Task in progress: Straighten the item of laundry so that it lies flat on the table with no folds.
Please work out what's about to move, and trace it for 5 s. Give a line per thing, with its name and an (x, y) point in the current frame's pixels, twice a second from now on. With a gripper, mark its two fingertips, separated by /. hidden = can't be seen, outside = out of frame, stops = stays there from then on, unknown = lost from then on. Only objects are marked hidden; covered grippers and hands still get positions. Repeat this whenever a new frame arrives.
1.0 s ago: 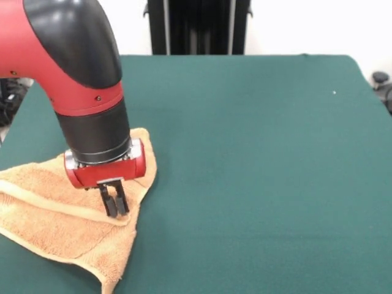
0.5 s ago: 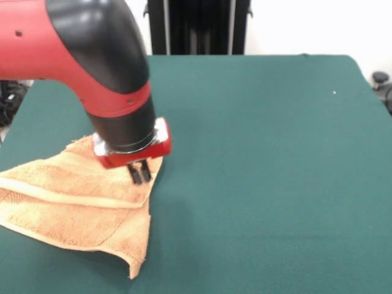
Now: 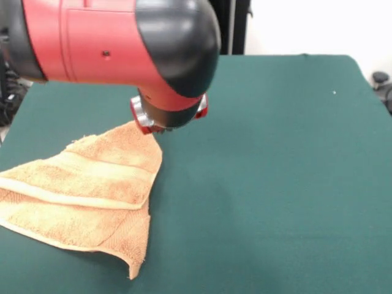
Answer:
gripper: (167, 130)/(167, 130) (156, 140)/(156, 140) (149, 189)/(149, 189) (154, 191)/(154, 191) (164, 188)/(164, 188) (178, 190)/(154, 198) (176, 197)/(151, 204) (172, 199)/(148, 207) (152, 190)/(127, 197) (125, 172)/(99, 177) (115, 167)/(91, 172)

